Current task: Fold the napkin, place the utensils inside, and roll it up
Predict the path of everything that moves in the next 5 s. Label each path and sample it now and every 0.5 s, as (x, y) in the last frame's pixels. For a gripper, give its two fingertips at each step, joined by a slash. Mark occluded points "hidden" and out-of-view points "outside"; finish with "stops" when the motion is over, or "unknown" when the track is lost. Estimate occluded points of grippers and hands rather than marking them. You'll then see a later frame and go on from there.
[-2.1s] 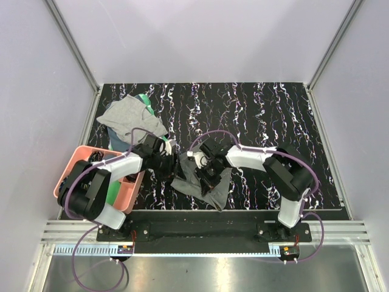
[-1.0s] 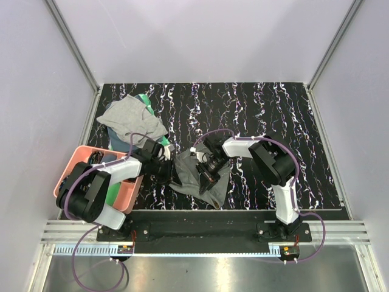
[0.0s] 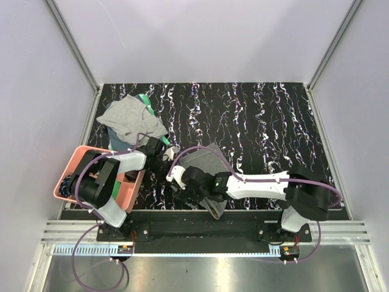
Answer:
grey cloth napkin: (205, 179) (205, 180) (205, 181) (208, 180) (211, 179) (211, 178) (211, 176) (211, 171) stops
robot's left gripper: (183, 189)/(183, 189) (181, 189)/(182, 189) (176, 188)/(183, 185) (171, 176)/(183, 173) (177, 175)/(189, 175) (180, 171)/(188, 171) (187, 169)/(187, 169) stops
robot's right gripper: (186, 202)/(193, 187) (187, 202)/(193, 190) (187, 197)/(189, 194) (191, 196)/(192, 195) (195, 192)/(195, 192) (195, 189)/(195, 189) (195, 186)/(196, 187) (194, 171)/(200, 167) (191, 189)/(200, 177) (202, 196)/(213, 185) (203, 197)/(212, 190)

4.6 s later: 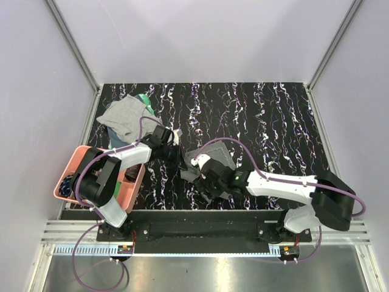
grey cloth napkin: (211, 169) (210, 171) (209, 174) (208, 178) (209, 179) (209, 179) (210, 178) (209, 177) (206, 178) (203, 181) (200, 185)
robot's left gripper: (187, 169)/(187, 169) (188, 169)/(188, 169) (176, 167)/(190, 166) (174, 171)/(189, 171) (179, 172)/(191, 171) (181, 169)/(192, 166) (186, 169)/(188, 168) (185, 171)/(187, 171) (184, 173)/(186, 172) (177, 174)/(190, 171) (171, 177)/(185, 175)
robot's right gripper: (202, 197)/(213, 186) (204, 195)/(212, 190) (203, 194)/(206, 192) (203, 197)/(205, 196) (202, 197)/(203, 196) (202, 196)/(204, 196) (202, 193)/(205, 193) (185, 190)/(194, 178) (188, 195)/(196, 181) (191, 193)/(194, 188) (190, 198)/(192, 195)

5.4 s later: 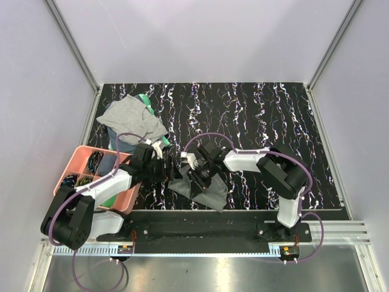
grey cloth napkin: (201, 186) (202, 185) (202, 185) (202, 183) (202, 182) (202, 182) (203, 183) (204, 183) (204, 183) (207, 182) (211, 180)
robot's left gripper: (168, 179)/(182, 177) (173, 180)/(184, 179) (180, 181)/(181, 181) (181, 182)/(181, 182) (181, 181)/(181, 181) (180, 181)/(182, 180) (171, 174)/(185, 172) (173, 173)/(186, 171) (183, 172)/(189, 172) (188, 172)/(188, 172) (187, 176)/(188, 176)
robot's right gripper: (191, 198)/(193, 196) (192, 197)/(193, 195) (192, 195)/(196, 193) (192, 183)/(200, 172) (193, 201)/(199, 185) (194, 193)/(197, 188) (194, 192)/(197, 189) (195, 190)/(197, 190) (196, 189)/(197, 190) (196, 184)/(201, 183) (194, 179)/(203, 168)

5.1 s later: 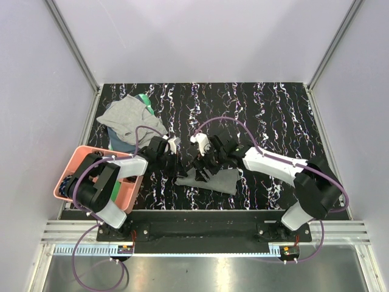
grey cloth napkin: (211, 179) (211, 179) (211, 180) (208, 182) (206, 185) (206, 185) stops
robot's left gripper: (187, 176)/(188, 176) (187, 177)/(188, 177) (187, 178)/(187, 178) (183, 175)/(189, 174) (174, 177)/(186, 176) (174, 177)/(187, 176) (175, 175)/(187, 173) (184, 173)/(187, 173) (184, 174)/(187, 174) stops
robot's right gripper: (195, 180)/(205, 169) (198, 189)/(206, 175) (198, 187)/(206, 173) (197, 184)/(201, 177) (196, 185)/(198, 181) (197, 183)/(199, 181) (197, 182)/(200, 180) (197, 184)/(207, 178) (209, 187)/(222, 181) (212, 195)/(226, 190) (211, 197)/(226, 191)

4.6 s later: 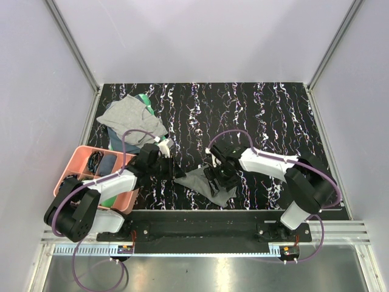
grey cloth napkin: (209, 184) (209, 185) (209, 185) (208, 186) (208, 188) (207, 190) (205, 190) (204, 189) stops
robot's left gripper: (183, 175)/(186, 175) (182, 176)/(185, 176) (182, 177)/(185, 177) (182, 177)/(185, 177) (182, 177)/(184, 177) (176, 176)/(187, 177) (173, 173)/(187, 174) (181, 172)/(188, 172) stops
robot's right gripper: (212, 196)/(226, 191) (209, 196)/(224, 188) (209, 196)/(221, 183) (210, 194)/(221, 179) (212, 195)/(218, 187) (212, 197)/(217, 193) (209, 197)/(214, 194) (207, 196)/(211, 195) (204, 180)/(217, 173) (194, 198)/(206, 181) (195, 199)/(205, 186)

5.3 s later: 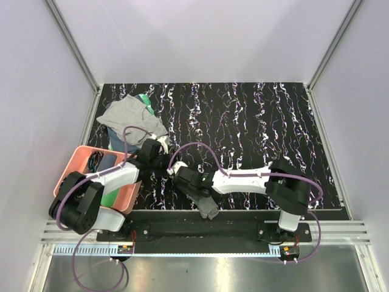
grey cloth napkin: (200, 191) (202, 186) (204, 184) (206, 180) (207, 177) (207, 177) (207, 177) (205, 178) (204, 179) (206, 177) (207, 173)
robot's left gripper: (173, 174)/(186, 172) (168, 169)/(184, 169) (174, 171)/(187, 171) (180, 169)/(191, 169) (187, 164)/(196, 163) (190, 164)/(195, 164) (192, 163)/(193, 163) (192, 164)/(193, 164) (191, 165)/(192, 165) (180, 154)/(191, 151) (179, 158)/(191, 156)
robot's right gripper: (194, 197)/(200, 190) (199, 191)/(204, 187) (200, 188)/(204, 186) (201, 183)/(205, 182) (203, 180)/(207, 180) (203, 180)/(207, 180) (200, 177)/(214, 171) (195, 188)/(212, 178) (201, 192)/(212, 185) (202, 190)/(208, 187) (204, 184)/(208, 183)

